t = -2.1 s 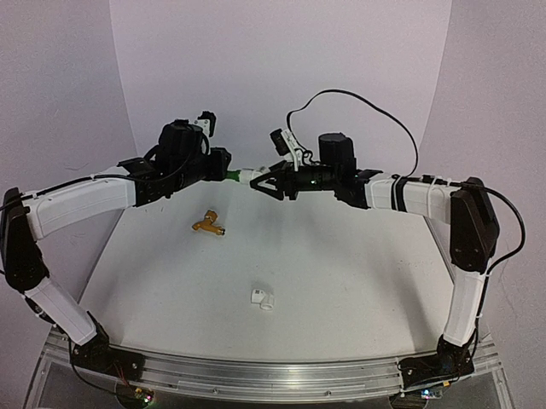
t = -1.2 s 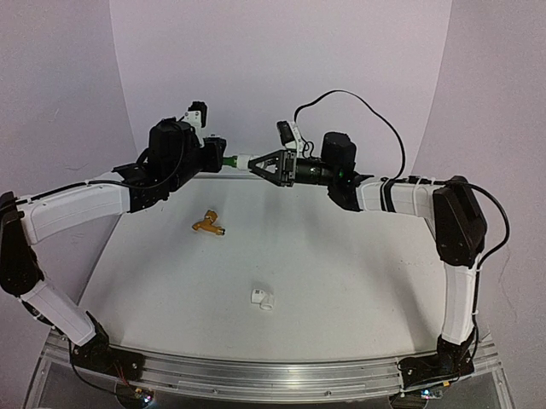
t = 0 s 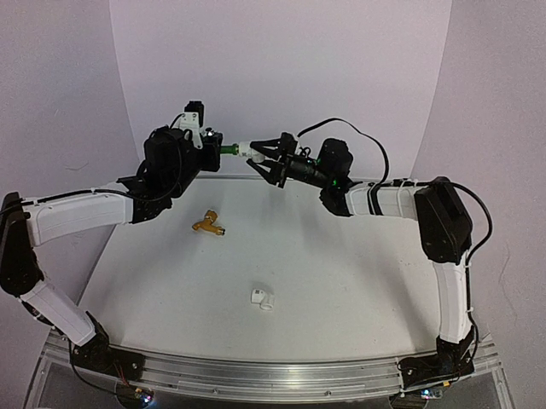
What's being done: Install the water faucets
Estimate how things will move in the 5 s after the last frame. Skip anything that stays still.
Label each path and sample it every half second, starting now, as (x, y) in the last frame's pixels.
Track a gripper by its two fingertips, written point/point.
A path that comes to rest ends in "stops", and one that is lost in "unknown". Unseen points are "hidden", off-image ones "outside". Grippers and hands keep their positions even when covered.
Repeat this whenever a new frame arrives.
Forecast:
green faucet: (222, 149) (224, 150) (228, 153) (234, 157) (238, 160) (243, 173) (227, 177) (211, 180) (214, 186) (216, 191) (218, 196)
white pipe elbow: (252, 152) (253, 152) (258, 155) (263, 159) (267, 163) (280, 184) (286, 208) (291, 233) (292, 242) (293, 249) (294, 256)
left gripper: (219, 138)/(211, 133) (221, 142)/(211, 137) (225, 147)/(215, 142) (230, 152)/(220, 147) (236, 155)/(225, 150) (241, 166)/(232, 161) (224, 169)/(217, 165) (207, 172)/(202, 168) (211, 178)/(206, 174) (213, 182)/(209, 178) (216, 187)/(212, 183)
right gripper: (247, 161)/(251, 144) (248, 162)/(253, 144) (252, 164)/(255, 147) (258, 168)/(259, 150) (261, 171)/(261, 149) (269, 186)/(265, 155) (277, 207)/(271, 188) (285, 228)/(278, 221) (286, 239)/(280, 231) (288, 247)/(282, 239) (291, 254)/(285, 246)

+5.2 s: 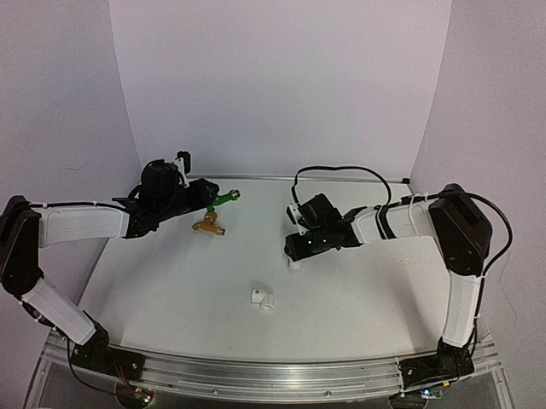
green faucet: (219, 199) (220, 202) (232, 192) (248, 175) (249, 175) (250, 175) (247, 170) (242, 164) (240, 154) stops
white pipe elbow: (294, 259) (294, 258) (289, 215) (282, 151) (277, 152) (273, 153) (268, 151) (264, 146) (264, 138) stops
left gripper: (218, 189)/(213, 185) (219, 193)/(214, 189) (229, 184)/(228, 178) (244, 168)/(247, 161) (246, 167)/(248, 160) (247, 166)/(250, 160) (244, 162)/(247, 156) (238, 156)/(242, 151) (235, 147)/(239, 142) stops
right gripper: (292, 258)/(286, 250) (292, 263)/(287, 256) (285, 219)/(284, 212) (275, 153)/(282, 146) (271, 154)/(278, 147) (266, 156)/(274, 148) (262, 152)/(269, 145) (257, 146)/(264, 140) (258, 136)/(263, 131) stops

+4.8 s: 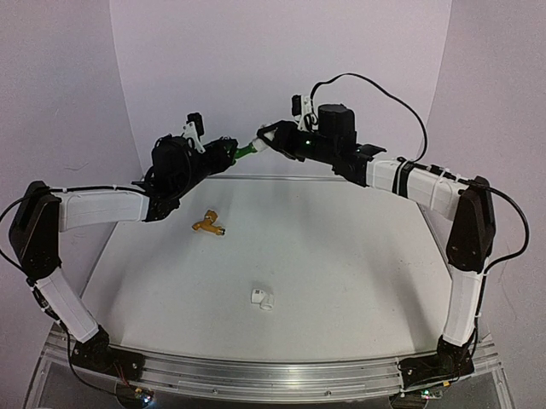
green faucet: (240, 152) (241, 157) (241, 158) (241, 193) (234, 205) (234, 194) (233, 191) (232, 193) (231, 193) (229, 193) (227, 186)
white pipe elbow: (264, 137) (263, 136) (262, 137) (265, 160) (273, 161) (271, 148) (259, 156) (250, 165) (244, 172) (238, 179) (235, 173)
left gripper: (235, 147)/(234, 140) (234, 153)/(236, 147) (234, 153)/(236, 147) (235, 189)/(239, 180) (227, 202)/(233, 192) (228, 193)/(234, 183) (228, 190)/(235, 180) (228, 192)/(235, 181) (227, 192)/(233, 181) (226, 192)/(231, 181) (224, 184)/(228, 173)
right gripper: (259, 135)/(261, 129) (258, 135)/(261, 128) (256, 134)/(261, 128) (258, 164)/(267, 151) (269, 168)/(275, 151) (265, 154)/(273, 143) (253, 163)/(262, 150) (245, 173)/(254, 158) (240, 180)/(248, 164) (235, 187)/(242, 170) (230, 181)/(240, 165)

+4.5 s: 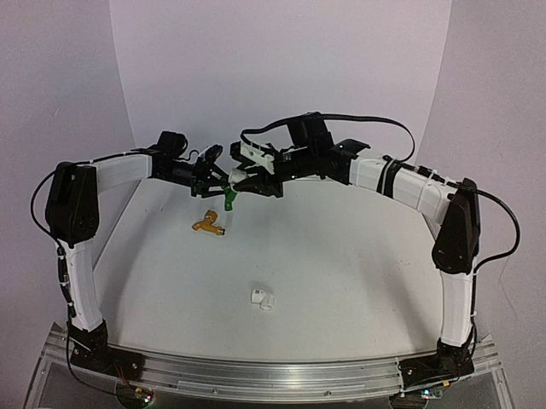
green faucet: (229, 193) (227, 186) (225, 178) (224, 171) (224, 166) (224, 164) (223, 162) (223, 158) (223, 158) (228, 173) (220, 196)
white pipe elbow: (238, 179) (235, 173) (231, 167) (231, 160) (239, 151) (242, 148) (244, 147) (245, 146) (247, 148) (258, 159) (299, 178)
left gripper: (226, 192)/(231, 181) (224, 183)/(228, 172) (221, 175)/(225, 164) (219, 167)/(223, 157) (219, 161)/(225, 153) (220, 159)/(225, 152) (219, 155)/(224, 149) (218, 150)/(223, 144) (220, 149)/(224, 144) (222, 165)/(225, 159) (213, 189)/(218, 183)
right gripper: (235, 187)/(242, 170) (229, 180)/(239, 165) (224, 173)/(237, 160) (222, 165)/(237, 154) (230, 152)/(244, 146) (234, 148)/(247, 143) (236, 144)/(247, 139) (239, 142)/(247, 135) (244, 146)/(244, 137) (259, 161)/(253, 151) (302, 183)/(295, 170)

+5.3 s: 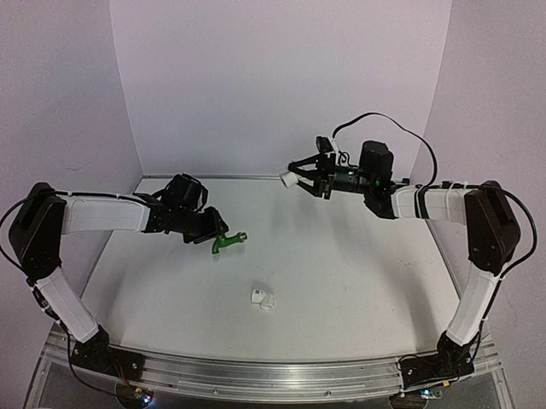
green faucet: (226, 241) (226, 263) stops
white pipe elbow: (291, 176) (292, 185) (284, 187) (267, 181) (255, 178) (251, 183) (248, 187) (246, 189) (246, 189) (245, 190) (287, 193)
left gripper: (222, 234)/(228, 228) (221, 256)/(232, 252) (221, 236)/(239, 230) (240, 207)/(244, 198) (252, 188)/(247, 178) (249, 193)/(244, 182) (246, 198)/(241, 186) (243, 202)/(240, 189) (242, 204)/(239, 189) (239, 202)/(238, 186) (226, 194)/(226, 189)
right gripper: (295, 181)/(288, 166) (295, 187)/(289, 176) (282, 188)/(281, 180) (264, 180)/(264, 174) (252, 177)/(253, 172) (251, 184)/(253, 179) (251, 191)/(252, 186) (246, 197)/(248, 192) (239, 201)/(243, 195) (240, 198)/(244, 191) (280, 198)/(287, 188)

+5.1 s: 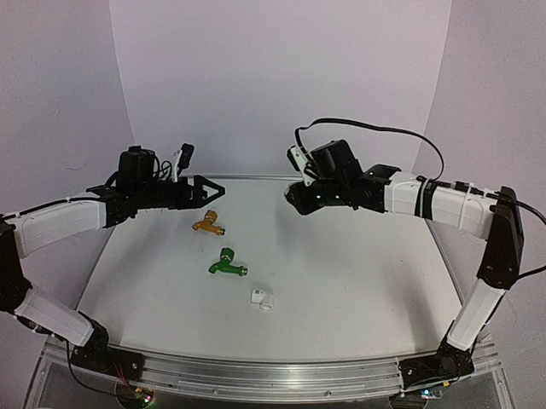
green faucet: (227, 264) (227, 264) (227, 265) (229, 264) (234, 257) (253, 245) (269, 234) (269, 231) (268, 231) (266, 234) (264, 234)
white pipe elbow: (293, 193) (303, 196) (308, 200) (306, 206) (304, 211) (299, 212) (295, 213) (288, 218) (284, 221) stops
left gripper: (224, 193)/(224, 189) (220, 231)/(232, 229) (218, 258)/(235, 257) (221, 260)/(234, 259) (228, 253)/(239, 251) (252, 241)/(260, 235) (270, 230)/(276, 220) (270, 227)/(276, 217) (270, 227)/(275, 218) (268, 231)/(273, 222) (266, 231)/(271, 222)
right gripper: (287, 198)/(293, 187) (296, 202)/(305, 191) (302, 206)/(312, 194) (301, 213)/(310, 200) (300, 220)/(309, 205) (297, 222)/(304, 205) (295, 223)/(300, 205) (289, 228)/(293, 210) (286, 232)/(289, 214) stops

